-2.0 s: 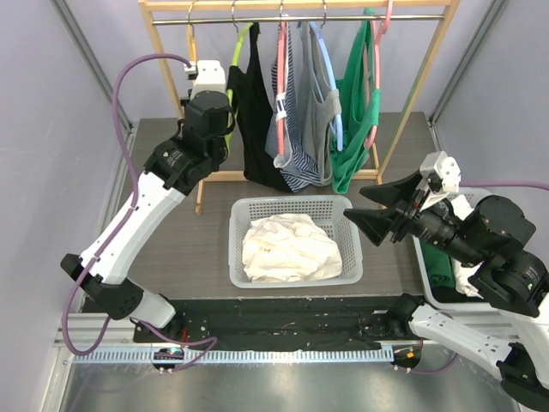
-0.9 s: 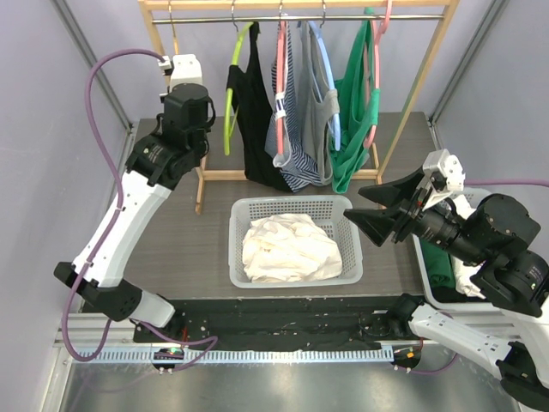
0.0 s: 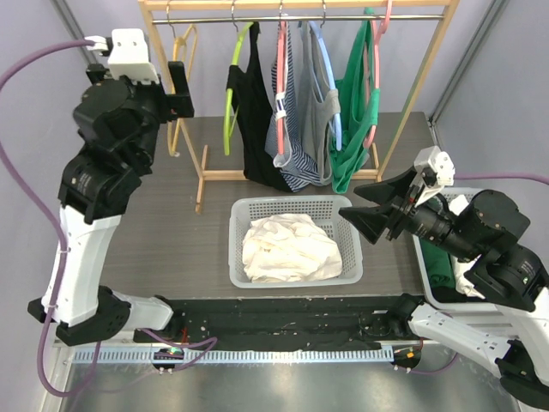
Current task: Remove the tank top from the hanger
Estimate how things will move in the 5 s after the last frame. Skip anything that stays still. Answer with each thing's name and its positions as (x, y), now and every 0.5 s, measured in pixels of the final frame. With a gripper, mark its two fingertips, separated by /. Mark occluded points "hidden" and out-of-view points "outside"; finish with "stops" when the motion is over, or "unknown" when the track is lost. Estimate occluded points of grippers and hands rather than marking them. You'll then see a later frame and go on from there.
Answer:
black tank top: (256, 120) (256, 120) (256, 120) (256, 120) (256, 120) (256, 120) (258, 119) (259, 117) (256, 113) (249, 118) (246, 137)
lime green hanger: (236, 79) (236, 79) (236, 79) (236, 79) (236, 79) (236, 79) (239, 78) (239, 76) (230, 75) (217, 82) (217, 107)
orange hanger: (181, 86) (193, 86) (185, 86) stops
robot's left gripper: (135, 81)/(183, 79) (196, 56)/(239, 69) (210, 65)/(245, 100) (208, 79)/(246, 106) (210, 78)/(248, 92) (220, 76)/(252, 83) (235, 80)/(250, 83) (240, 80)/(245, 81) (223, 71)/(228, 73) (210, 85)/(215, 86) (205, 119)/(210, 121)
robot's right gripper: (338, 206)/(352, 187) (329, 205)/(344, 189) (327, 204)/(342, 189) (322, 202)/(337, 188) (319, 199)/(334, 185) (327, 203)/(341, 189) (330, 206)/(344, 191) stops

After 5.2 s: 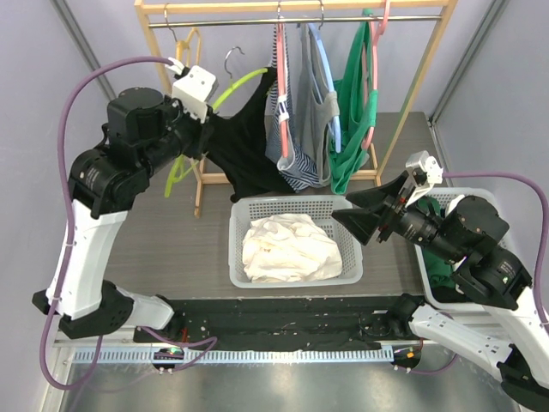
black tank top: (246, 145) (238, 110) (257, 133) (287, 175) (289, 202) (289, 215) (287, 216) (287, 215) (293, 213) stops
lime green hanger: (219, 118) (189, 69) (189, 67) (253, 94) (264, 141) (269, 162) (267, 164) (264, 167) (260, 172) (256, 174) (264, 167)
blue striped tank top: (289, 129) (296, 129) (306, 124) (301, 124) stops
robot's left gripper: (208, 123)/(213, 126) (166, 98)/(172, 103) (152, 104)/(157, 110) (206, 119)/(210, 125) (239, 165)/(241, 169) (238, 168)/(240, 173) (234, 172)/(236, 177) (234, 173)/(236, 178) (230, 174)/(232, 179) (223, 182)/(224, 188) (227, 175)/(229, 181)
robot's right gripper: (331, 209)/(345, 194) (332, 209)/(345, 194) (332, 209)/(345, 193) (334, 207)/(348, 191) (339, 189)/(356, 172) (324, 182)/(342, 168) (315, 167)/(326, 159) (324, 166)/(325, 166) (390, 150)/(390, 150) (383, 154)/(383, 154) (363, 181)/(363, 181)

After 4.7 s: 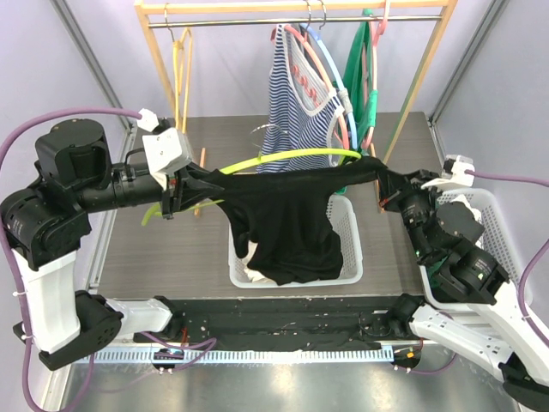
black tank top: (290, 214) (294, 213) (297, 212) (295, 218) (288, 219) (287, 219) (286, 222) (283, 226) (282, 225) (280, 227) (273, 232)
lime green hanger: (255, 173) (272, 162) (273, 159) (262, 174) (258, 175) (257, 175) (253, 180) (247, 189) (245, 190) (252, 181) (266, 165)
robot's left gripper: (221, 181)/(223, 186) (237, 168)/(239, 173) (234, 167)/(236, 173) (219, 184)/(221, 190) (219, 185)/(220, 191) (218, 184)/(220, 190) (213, 191)/(214, 197) (203, 199)/(204, 206) (200, 200)/(202, 206) (205, 194)/(206, 200) (234, 168)/(236, 173)
robot's right gripper: (381, 168)/(381, 168) (348, 187)/(348, 187) (363, 189)/(386, 185) (383, 190)/(413, 178) (371, 178)/(395, 146) (367, 179)/(397, 157) (359, 180)/(378, 165) (359, 179)/(364, 174) (382, 171)/(382, 171) (352, 187)/(353, 187) (339, 187)/(363, 170)

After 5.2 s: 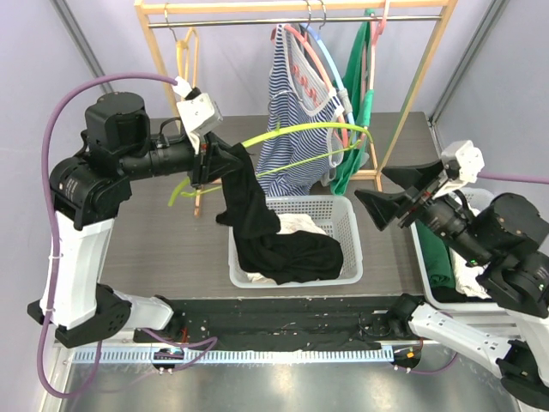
black tank top: (271, 233) (275, 242) (276, 247) (278, 246) (287, 234) (289, 229) (288, 228) (285, 227) (282, 223) (280, 215) (289, 236)
lime green hanger: (274, 153) (281, 183) (285, 201) (306, 218) (324, 195) (324, 182) (323, 179) (333, 184) (356, 190) (401, 190) (398, 178)
robot's left gripper: (243, 156)/(245, 161) (248, 187)/(248, 193) (246, 198)/(246, 204) (247, 158)/(255, 202) (245, 135)/(259, 178) (265, 155)/(276, 183) (279, 157)/(280, 159) (275, 157)/(275, 157) (260, 136)/(260, 136) (255, 103)/(255, 103) (297, 159)/(300, 168)
robot's right gripper: (355, 187)/(380, 167) (331, 179)/(352, 147) (316, 199)/(320, 187) (340, 209)/(341, 205) (370, 191)/(373, 187) (357, 179)/(360, 175) (354, 178)/(357, 174) (362, 180)/(365, 176) (377, 194)/(380, 190) (447, 205)/(451, 202) (436, 195)/(440, 192)

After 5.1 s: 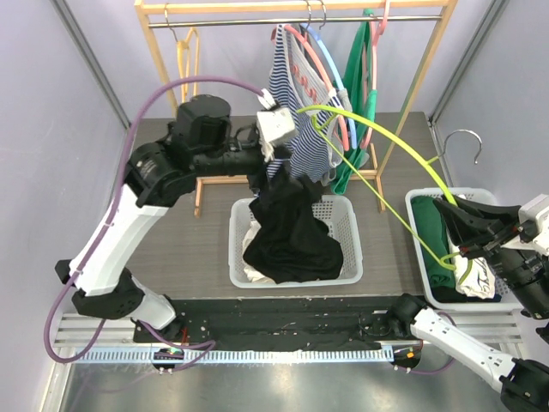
lime green hanger: (398, 177) (360, 185) (312, 212) (307, 225) (303, 220) (292, 211) (250, 217) (210, 190) (202, 138) (201, 96) (203, 81)
robot's left gripper: (294, 157)/(304, 188) (283, 183)/(285, 228) (245, 148)/(259, 195) (251, 191)/(253, 222) (255, 209)/(255, 214) (251, 203)/(251, 207) (201, 218)/(202, 223) (157, 176)/(161, 179) (159, 122)/(164, 123) (175, 101)/(180, 102) (181, 87)/(185, 88)
robot's right gripper: (436, 193)/(441, 190) (414, 185)/(418, 182) (343, 201)/(345, 197) (340, 216)/(341, 211) (339, 208)/(340, 203) (334, 195)/(341, 181) (348, 202)/(376, 163) (400, 150)/(442, 134) (378, 152)/(417, 140) (361, 150)/(399, 138) (362, 158)/(400, 146)

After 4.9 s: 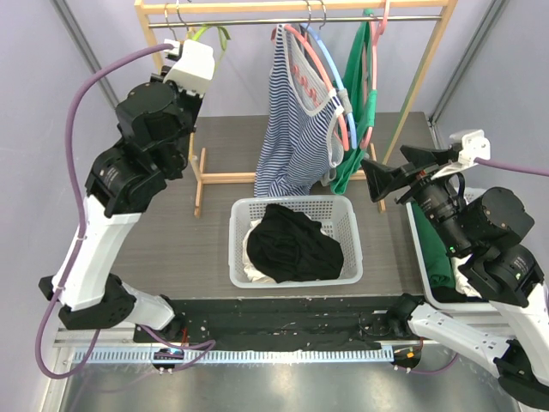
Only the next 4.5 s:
lime green hanger: (197, 82) (222, 79) (221, 81) (216, 82) (213, 77) (210, 73) (208, 71) (209, 74) (212, 80) (214, 81)
orange hanger: (186, 86) (183, 86) (183, 86) (184, 86) (184, 82) (184, 78) stops
robot's left gripper: (175, 88)/(180, 89) (207, 83)/(211, 84) (206, 82)/(210, 83) (204, 89)/(208, 90) (173, 85)/(214, 96) (134, 87)/(186, 103) (130, 104)/(179, 128) (136, 105)/(184, 130) (142, 106)/(188, 132) (143, 107)/(188, 133)
robot's right gripper: (362, 157)/(399, 145) (364, 166)/(400, 154) (363, 163)/(400, 150) (366, 153)/(403, 141) (322, 125)/(359, 116) (316, 91)/(357, 88) (309, 93)/(348, 92) (318, 78)/(358, 77) (299, 93)/(332, 88) (296, 100)/(328, 95)

